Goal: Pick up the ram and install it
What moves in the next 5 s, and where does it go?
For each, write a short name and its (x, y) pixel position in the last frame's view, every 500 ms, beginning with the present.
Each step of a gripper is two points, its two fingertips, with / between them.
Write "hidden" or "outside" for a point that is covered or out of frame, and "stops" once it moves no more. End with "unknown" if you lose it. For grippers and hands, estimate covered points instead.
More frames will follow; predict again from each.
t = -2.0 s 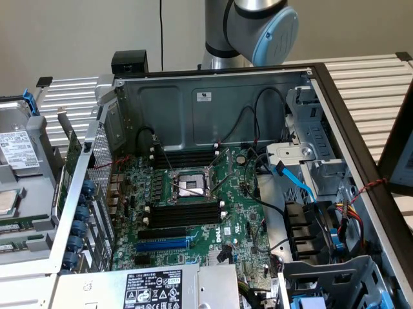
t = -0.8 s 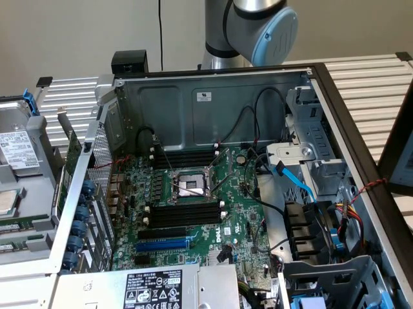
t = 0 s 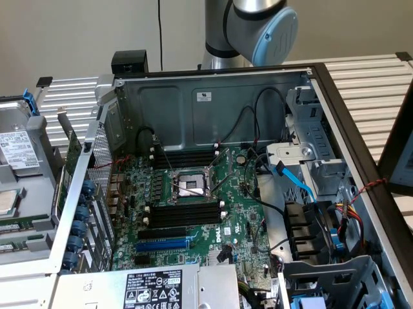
black robot gripper: outside outside outside outside outside outside outside outside (0, 219)/(3, 196) (1, 223)/(4, 201) (1, 228)/(6, 206)

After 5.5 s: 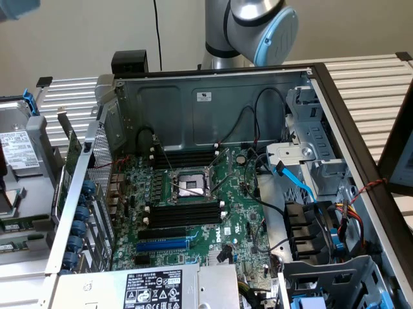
green RAM stick: (6, 247) (6, 247) (6, 247) (6, 247) (6, 247) (6, 247) (6, 247) (6, 246) (4, 239) (2, 233) (0, 226)
black robot gripper: (2, 232)/(8, 211) (5, 236)/(10, 215) (8, 242)/(13, 220) (11, 248)/(16, 226) (13, 249)/(18, 231) (15, 250)/(18, 235) (15, 249)/(18, 239) (15, 246)/(17, 241) (11, 239)/(13, 235) (7, 232)/(9, 228) (3, 225)/(5, 221)

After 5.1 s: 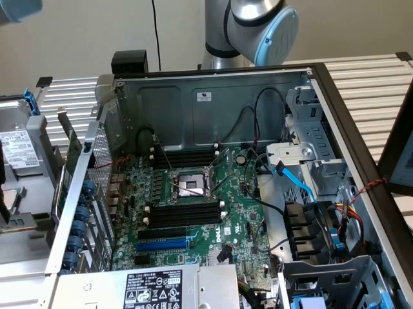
green RAM stick: (0, 225) (0, 213) (0, 200) (0, 188) (0, 176) (0, 162) (0, 148) (0, 134) (4, 123) (16, 117) (28, 111)
black robot gripper: (3, 224)/(4, 220) (0, 215)/(1, 211) outside outside outside outside outside outside (10, 123)/(12, 119) (25, 117)/(26, 113) (40, 112)/(41, 108)

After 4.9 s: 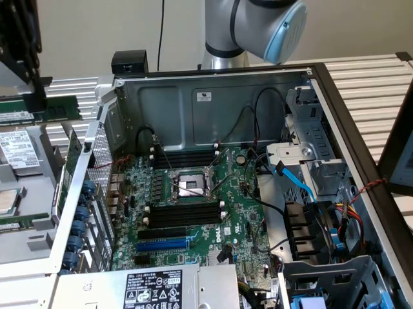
green RAM stick: (25, 111) (43, 110) (61, 108) (79, 109) (97, 109) (115, 110) (133, 111) (140, 106) (147, 102) (154, 97) (160, 98)
black robot gripper: (36, 112)/(37, 108) (54, 110)/(56, 106) (73, 109)/(74, 105) (91, 109)/(92, 105) (110, 110)/(111, 106) (128, 111)/(129, 107) (147, 111)/(148, 108) (154, 107)/(154, 103) (160, 103)/(160, 99) (166, 98)/(167, 94) (172, 99)/(172, 95)

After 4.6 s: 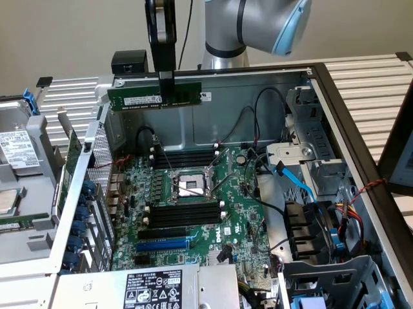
green RAM stick: (156, 97) (161, 99) (167, 101) (174, 105) (178, 108) (179, 109) (179, 110) (179, 111) (179, 113) (180, 117) (180, 120)
black robot gripper: (168, 97)/(168, 93) (174, 99)/(174, 95) (179, 101)/(179, 97) (186, 105)/(186, 101) (191, 108)/(191, 104) (191, 109)/(191, 106) (191, 110)/(191, 106) (191, 111)/(191, 107) (191, 113)/(191, 109) (191, 117)/(191, 113) (191, 120)/(191, 116)

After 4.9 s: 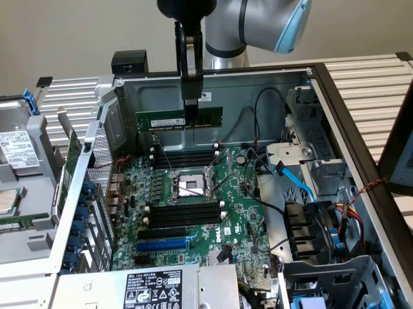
green RAM stick: (180, 120) (179, 120) (179, 123) (179, 126) (179, 131) (179, 134) (179, 136) (180, 140) (180, 149) (181, 162) (181, 163)
black robot gripper: (192, 120)/(192, 116) (190, 120)/(190, 117) (190, 123)/(190, 119) (190, 126)/(190, 122) (189, 131)/(189, 127) (189, 134)/(189, 130) (189, 136)/(189, 132) (190, 140)/(190, 137) (190, 149)/(190, 145) (190, 162)/(190, 158) (190, 164)/(190, 160)

